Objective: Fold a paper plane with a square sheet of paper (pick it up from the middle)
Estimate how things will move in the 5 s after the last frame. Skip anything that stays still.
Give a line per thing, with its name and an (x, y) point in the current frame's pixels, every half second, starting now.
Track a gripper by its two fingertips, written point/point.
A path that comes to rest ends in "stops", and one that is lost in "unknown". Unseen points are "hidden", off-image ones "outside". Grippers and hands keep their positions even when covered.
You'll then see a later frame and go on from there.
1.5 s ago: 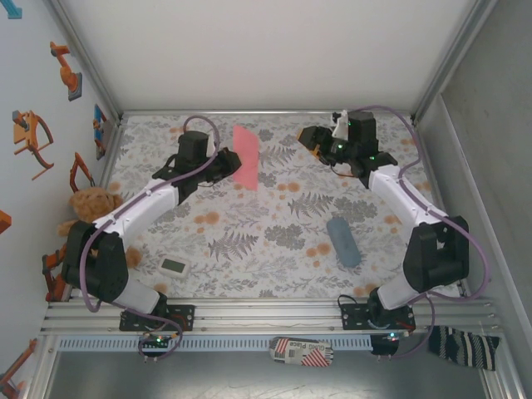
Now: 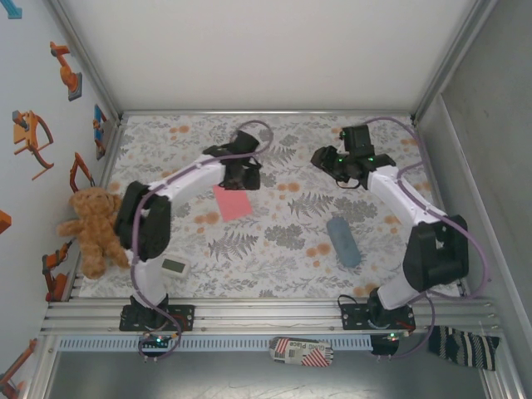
pink paper sheet: (230, 197) (238, 198) (246, 200) (258, 202) (268, 204) stops
robot's left gripper: (239, 184)/(254, 184) (185, 197)/(211, 186) (181, 197)/(205, 184) (202, 202)/(223, 187) (235, 217)/(250, 204) (251, 221)/(258, 215) (256, 213)/(262, 208) (255, 212)/(261, 208) (258, 218)/(263, 214) (261, 216)/(266, 212) (263, 214)/(264, 213)
robot's right gripper: (314, 160)/(324, 167) (243, 188)/(251, 190) (233, 191)/(240, 193) (272, 204)/(278, 207) (272, 199)/(276, 202) (275, 204)/(278, 206) stops

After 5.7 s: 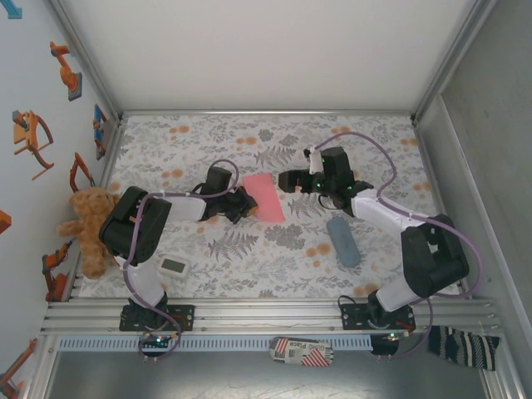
robot's left gripper: (258, 208)/(258, 207) (257, 205)/(257, 205) (257, 206)/(257, 205) (258, 203)/(258, 203) (258, 204)/(258, 204) (258, 206)/(259, 206) (250, 209)/(255, 203) (239, 192)/(244, 186) (250, 197)/(254, 195) stops
robot's right gripper: (280, 178)/(302, 176) (271, 195)/(288, 185) (270, 214)/(285, 200) (268, 226)/(278, 212) (264, 219)/(272, 207) (260, 216)/(263, 211) (259, 218)/(259, 217) (256, 223)/(256, 223) (255, 226)/(255, 226) (257, 218)/(258, 218) (261, 218)/(262, 217)

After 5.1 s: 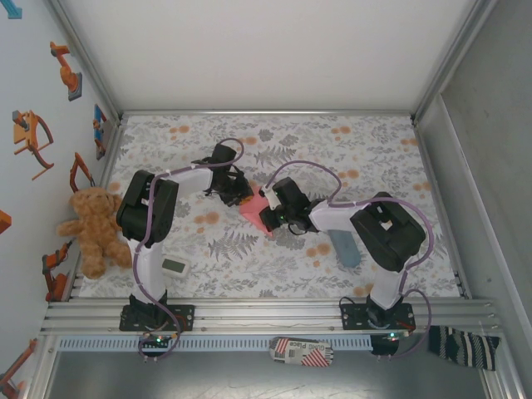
robot's left gripper: (250, 200)/(253, 198) (250, 200)/(253, 198) (249, 199)/(253, 197) (246, 197)/(249, 195) (247, 197)/(250, 195) (247, 197)/(249, 196) (247, 197)/(250, 196) (245, 195)/(251, 191) (250, 202)/(256, 197) (256, 208)/(259, 206) (252, 216)/(255, 213)

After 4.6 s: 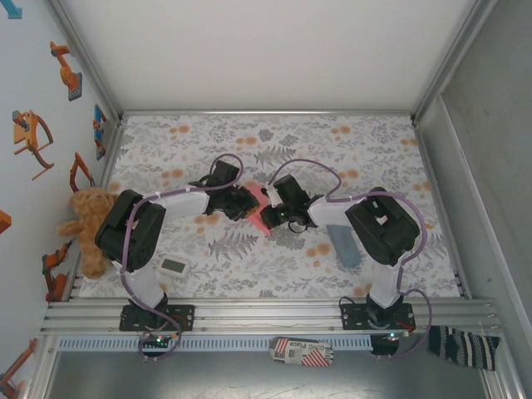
robot's left gripper: (255, 210)/(258, 207) (251, 216)/(254, 214) (250, 217)/(253, 215) (252, 213)/(255, 211) (252, 215)/(256, 213) (251, 218)/(254, 215) stops
robot's right gripper: (262, 216)/(262, 216) (262, 216)/(262, 216) (262, 216)/(262, 216) (262, 216)/(262, 216) (262, 216)/(262, 216) (262, 216)/(262, 216) (262, 216)/(262, 216) (273, 203)/(277, 202) (262, 213)/(262, 213) (256, 222)/(256, 222) (258, 226)/(258, 226)

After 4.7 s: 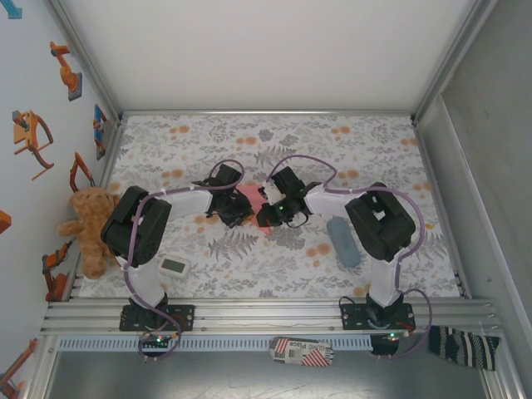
robot's right gripper: (257, 224)/(257, 224) (259, 227)/(259, 227) (259, 227)/(260, 227) (260, 230)/(260, 230) (263, 231)/(263, 231) (263, 231)/(263, 231) (263, 233)/(263, 233) (265, 234)/(265, 234) (269, 233)/(270, 233) (263, 228)/(264, 228) (265, 228)/(265, 228)

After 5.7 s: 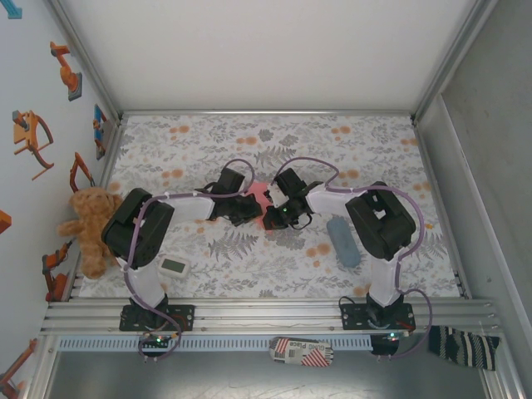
pink paper sheet: (258, 204) (258, 204) (258, 204) (258, 205) (258, 205) (258, 205) (258, 204) (258, 204) (259, 203) (256, 201) (245, 195)
robot's left gripper: (261, 215)/(262, 214) (259, 216)/(260, 215) (250, 210)/(252, 208) (230, 195)/(234, 192) (226, 198)/(233, 193) (239, 207)/(246, 201) (242, 211)/(249, 205) (247, 210)/(252, 205) (250, 209)/(254, 205) (251, 206)/(252, 205) (238, 194)/(240, 193)
robot's right gripper: (264, 228)/(265, 228) (265, 228)/(265, 228) (266, 229)/(266, 229) (266, 227)/(266, 227) (261, 210)/(262, 210) (262, 215)/(263, 216) (264, 217)/(265, 217) (265, 217)/(265, 217) (265, 217)/(265, 217) (265, 211)/(268, 211) (260, 198)/(269, 195)

